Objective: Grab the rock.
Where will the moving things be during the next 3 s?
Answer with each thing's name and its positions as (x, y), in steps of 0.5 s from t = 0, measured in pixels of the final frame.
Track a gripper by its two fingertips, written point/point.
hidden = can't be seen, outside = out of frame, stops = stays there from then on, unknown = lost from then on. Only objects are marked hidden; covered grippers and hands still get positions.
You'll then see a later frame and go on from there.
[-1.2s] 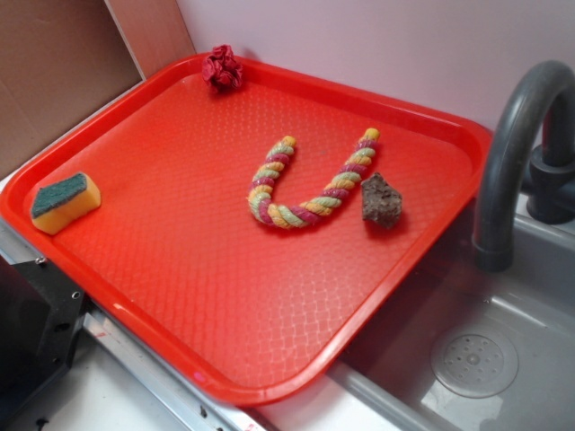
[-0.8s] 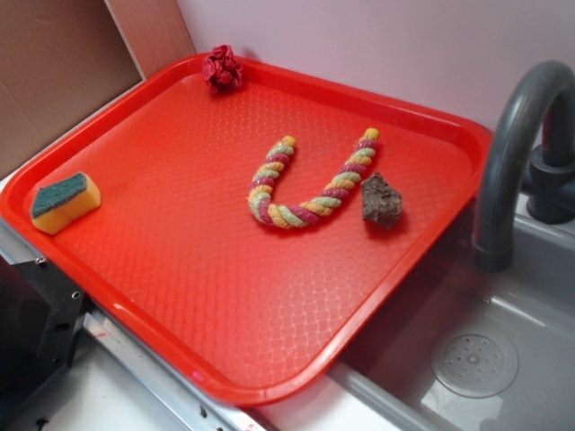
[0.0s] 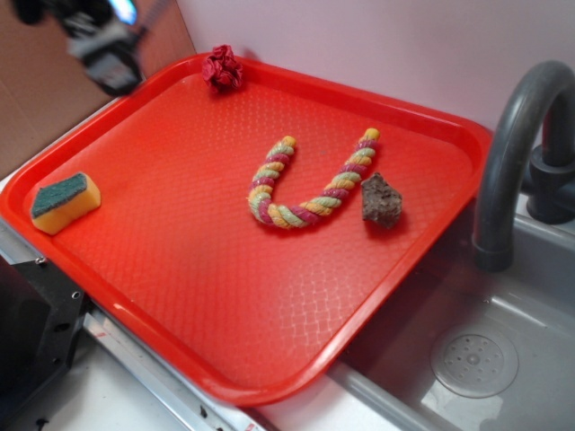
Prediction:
multicolored twisted rope: (309, 184) (309, 184) (309, 184) (309, 184) (309, 184) (305, 184) (291, 184)
robot's right gripper: (130, 30)/(138, 76) (275, 83)/(272, 133) (354, 132)/(341, 180) (381, 174)/(365, 221) (406, 193)/(388, 236) (411, 200)/(396, 240) (304, 105)/(315, 142)

